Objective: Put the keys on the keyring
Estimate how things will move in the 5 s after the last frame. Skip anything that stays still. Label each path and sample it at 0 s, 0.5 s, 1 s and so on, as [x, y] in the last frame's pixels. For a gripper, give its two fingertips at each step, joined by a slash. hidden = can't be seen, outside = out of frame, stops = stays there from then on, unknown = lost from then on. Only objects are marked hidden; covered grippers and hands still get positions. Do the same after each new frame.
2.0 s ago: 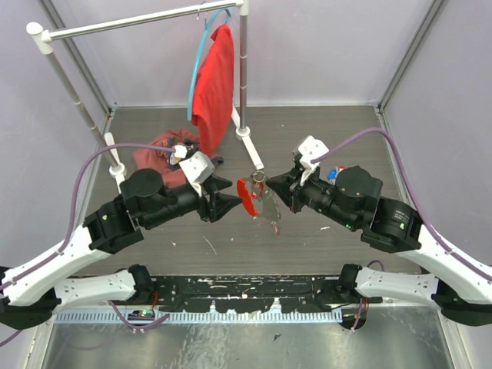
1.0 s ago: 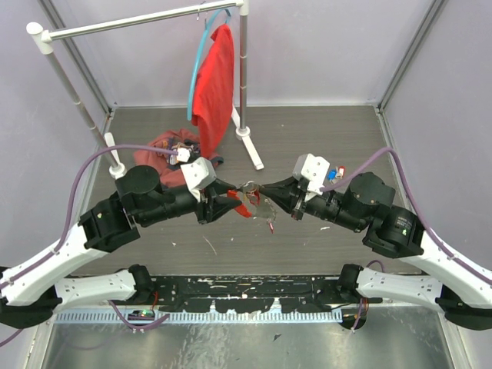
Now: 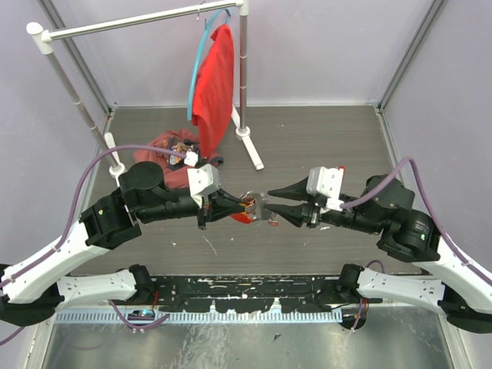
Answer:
red-handled metal keyring holder with keys: [252, 208] [253, 216] [253, 218] [252, 219] [252, 219] [251, 219] [249, 214] [245, 207] stops
robot's left gripper: [245, 206]/[245, 206] [245, 213]/[245, 213] [245, 215]/[245, 215] [245, 216]/[245, 216] [244, 216]/[244, 216] [243, 216]/[243, 216] [242, 211]/[242, 211] [238, 204]/[238, 204] stops
robot's right gripper: [265, 204]/[268, 193] [274, 207]/[276, 197] [269, 211]/[270, 202] [263, 209]/[264, 203] [263, 206]/[263, 204] [264, 205]/[264, 205] [269, 204]/[269, 204] [265, 197]/[265, 197] stops

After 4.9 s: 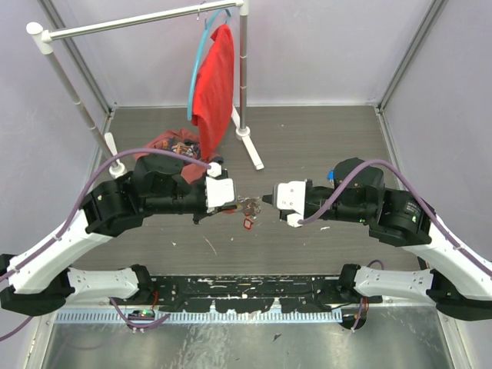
red-handled metal keyring holder with keys: [244, 207] [242, 210] [241, 215] [242, 224] [243, 229] [243, 231] [243, 231] [243, 230] [244, 230] [240, 223] [238, 216]
robot's left gripper: [237, 204]/[237, 204] [236, 207]/[236, 207] [229, 211]/[229, 211] [228, 221]/[228, 221] [229, 225]/[229, 225] [229, 227]/[229, 227] [229, 227]/[229, 227] [230, 228]/[230, 228] [230, 226]/[230, 226] [228, 219]/[228, 219] [225, 213]/[225, 213]
robot's right gripper: [264, 198]/[264, 198] [260, 194]/[260, 194] [273, 211]/[278, 191] [254, 210]/[257, 192] [252, 217]/[252, 200] [243, 222]/[242, 211] [248, 222]/[247, 213] [247, 218]/[247, 218] [248, 214]/[248, 214] [248, 206]/[248, 206] [246, 199]/[246, 199]

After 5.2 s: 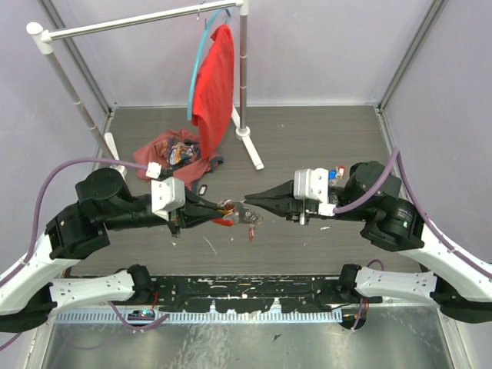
red-handled metal keyring holder with keys: [237, 214] [233, 208] [230, 201] [228, 193] [224, 189] [227, 200] [231, 214] [233, 216] [235, 219] stops
robot's left gripper: [225, 211]/[225, 211] [223, 203]/[223, 203] [222, 198]/[222, 198] [220, 190]/[220, 190] [218, 187]/[218, 187] [217, 200]/[217, 200] [222, 210]/[222, 210] [225, 215]/[225, 215] stops
robot's right gripper: [245, 197]/[245, 197] [245, 190]/[245, 190] [244, 183]/[244, 183] [245, 180]/[245, 180] [251, 186]/[252, 183] [256, 193]/[262, 179] [240, 209]/[241, 198] [248, 209]/[249, 199] [241, 212]/[241, 203] [241, 213]/[241, 204] [241, 209]/[241, 208]

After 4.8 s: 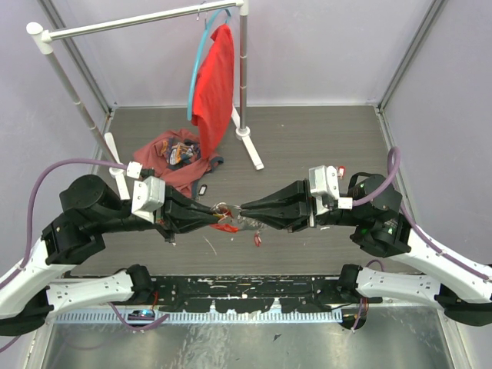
red-handled metal keyring holder with keys: [235, 219] [237, 220] [235, 215] [231, 211] [229, 210] [226, 210] [228, 216] [229, 227] [230, 234] stops
robot's left gripper: [223, 216]/[223, 216] [224, 216]/[224, 216] [224, 212]/[224, 212] [223, 207]/[223, 207] [223, 207]/[223, 207] [221, 206]/[221, 206] [220, 212]/[220, 212] [223, 225]/[223, 225] [225, 231]/[225, 231] stops
robot's right gripper: [241, 210]/[241, 206] [242, 208]/[242, 208] [245, 204]/[245, 204] [244, 200]/[244, 200] [242, 199]/[242, 199] [245, 197]/[246, 191] [258, 203]/[262, 187] [245, 228]/[245, 202] [239, 235]/[238, 212] [248, 239]/[247, 214] [252, 229]/[253, 212]

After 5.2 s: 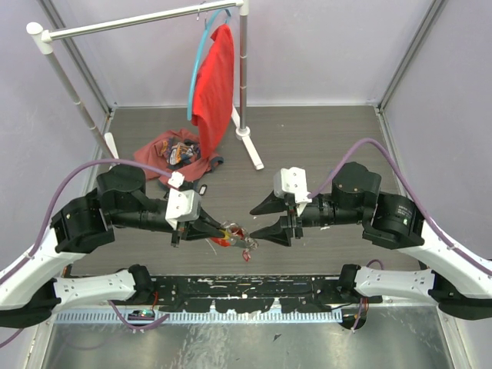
red-handled metal keyring holder with keys: [233, 237] [234, 235] [234, 229] [234, 213] [234, 208] [234, 207] [234, 206] [234, 207] [235, 209] [238, 215] [238, 219]
robot's left gripper: [226, 232]/[226, 232] [226, 231]/[226, 231] [226, 226]/[226, 226] [227, 208]/[227, 208] [227, 204]/[227, 204] [227, 203]/[227, 203] [227, 202]/[227, 202] [227, 203]/[227, 203] [228, 204]/[228, 204] [230, 210]/[230, 210] [232, 213]/[232, 213]
robot's right gripper: [251, 234]/[251, 214] [252, 232]/[251, 216] [253, 225]/[254, 211] [254, 205]/[258, 190] [248, 195]/[252, 183] [246, 198]/[249, 187] [245, 198]/[247, 189] [246, 194]/[246, 193] [248, 195]/[248, 195] [248, 202]/[248, 202] [251, 207]/[251, 207]

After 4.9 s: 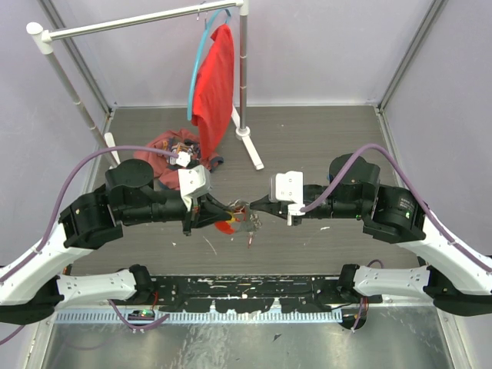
red-handled metal keyring holder with keys: [238, 219] [239, 221] [241, 225] [244, 245] [247, 269] [248, 288] [244, 297] [242, 301] stops
robot's left gripper: [232, 213]/[232, 213] [233, 215]/[233, 215] [235, 219]/[235, 219] [239, 226]/[239, 226] [242, 225]/[242, 230] [242, 220]/[242, 226] [227, 210]/[233, 218] [208, 202]/[216, 206] [204, 203]/[213, 208] stops
robot's right gripper: [251, 206]/[251, 206] [255, 213]/[255, 213] [258, 217]/[258, 217] [266, 218]/[266, 218] [262, 218]/[262, 218] [259, 202]/[259, 202] [257, 213]/[262, 206] [243, 255]/[251, 248] [236, 276]/[241, 267] [236, 275]/[240, 268] [237, 274]/[237, 274]

